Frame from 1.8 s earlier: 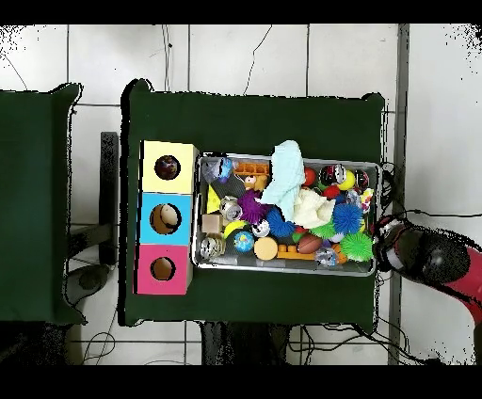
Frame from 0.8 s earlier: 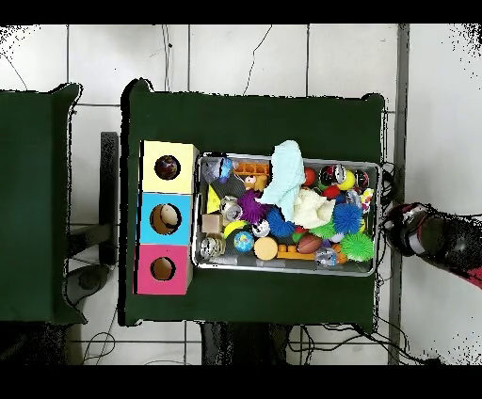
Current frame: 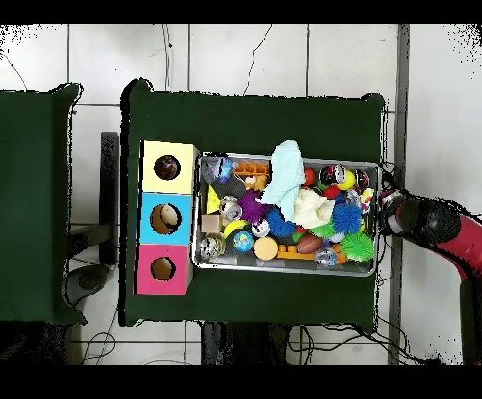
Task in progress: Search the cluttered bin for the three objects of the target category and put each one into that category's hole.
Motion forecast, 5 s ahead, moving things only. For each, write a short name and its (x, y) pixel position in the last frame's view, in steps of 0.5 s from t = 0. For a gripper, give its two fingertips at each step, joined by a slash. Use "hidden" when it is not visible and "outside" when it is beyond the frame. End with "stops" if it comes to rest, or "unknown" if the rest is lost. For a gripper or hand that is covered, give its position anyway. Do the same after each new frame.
gripper: (384, 203)/(384, 203) (384, 192)/(384, 192) (379, 185)/(379, 185) (382, 188)/(382, 188) (376, 184)/(376, 184) (359, 171)/(359, 171) (354, 169)/(354, 169) (367, 173)/(367, 173) (372, 174)/(372, 174) stops

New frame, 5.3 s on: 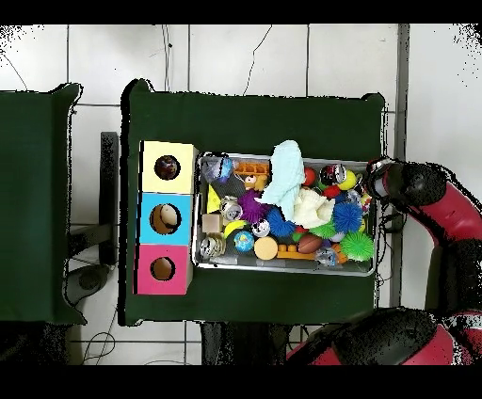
gripper: (372, 174)/(372, 174) (376, 173)/(376, 173) (383, 171)/(383, 171) (383, 177)/(383, 177) (380, 180)/(380, 180) (380, 181)/(380, 181) (380, 182)/(380, 182) (375, 190)/(375, 190) (367, 195)/(367, 195) (372, 195)/(372, 195) (374, 199)/(374, 199)

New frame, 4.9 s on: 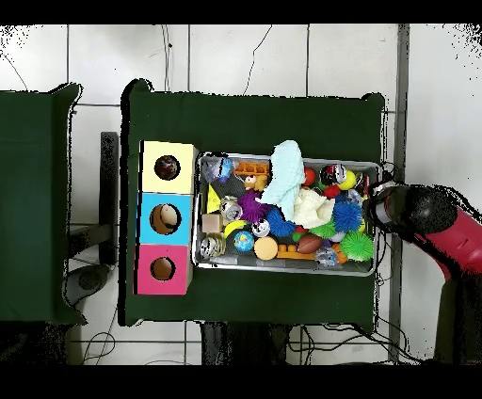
gripper: (374, 199)/(374, 199) (374, 198)/(374, 198) (379, 195)/(379, 195) (377, 194)/(377, 194) (370, 187)/(370, 187) (372, 186)/(372, 186) (371, 188)/(371, 188) (356, 179)/(356, 179) (341, 173)/(341, 173) (350, 178)/(350, 178) (367, 188)/(367, 188)

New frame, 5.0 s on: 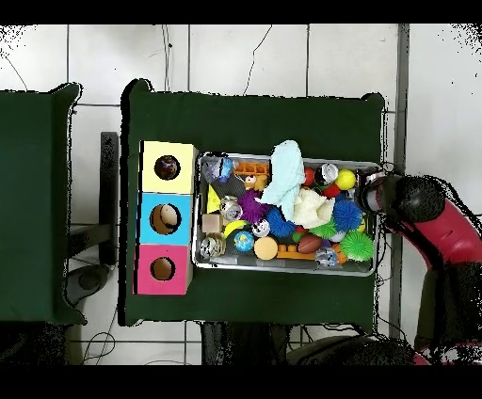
yellow ball: (345, 179) (345, 179) (345, 179) (345, 179) (345, 179) (343, 179) (343, 179) (342, 179) (339, 179) (334, 178) (332, 179)
black and red can: (362, 179) (362, 179) (362, 179) (362, 179) (362, 179) (361, 179) (360, 179) (359, 179) (356, 179) (353, 180) (351, 180)
gripper: (365, 187)/(365, 187) (370, 195)/(370, 195) (366, 200)/(366, 200) (373, 201)/(373, 201) (373, 200)/(373, 200) (369, 196)/(369, 196) (368, 196)/(368, 196) (368, 195)/(368, 195) (359, 187)/(359, 187) (349, 180)/(349, 180) (341, 181)/(341, 181)

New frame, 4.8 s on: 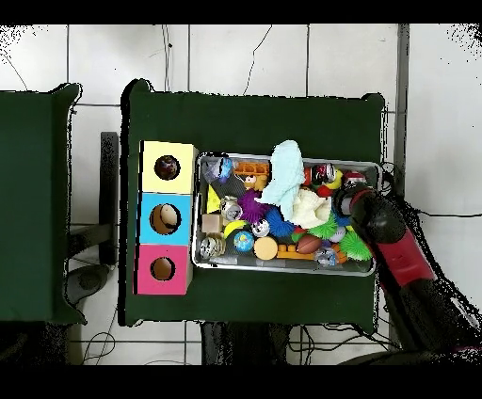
gripper: (344, 181)/(344, 181) (338, 185)/(338, 185) (326, 208)/(326, 208) (344, 203)/(344, 203) (384, 202)/(384, 202) (411, 203)/(411, 203) (403, 203)/(403, 203) (396, 203)/(396, 203) (394, 213)/(394, 213) (393, 219)/(393, 219) (404, 225)/(404, 225)

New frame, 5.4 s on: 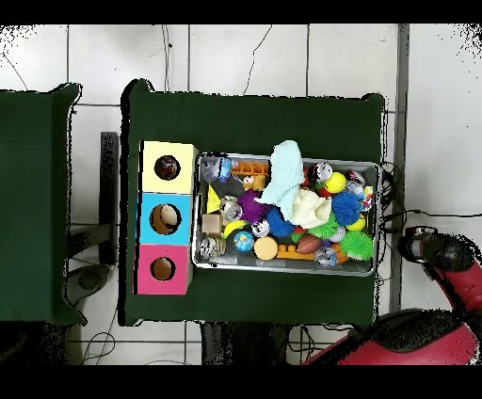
gripper: (412, 239)/(412, 239) (417, 255)/(417, 255) (403, 263)/(403, 263) (385, 262)/(385, 262) (390, 257)/(390, 257) (391, 257)/(391, 257) (392, 252)/(392, 252) (388, 238)/(388, 238) (388, 230)/(388, 230) (385, 238)/(385, 238) (385, 258)/(385, 258)

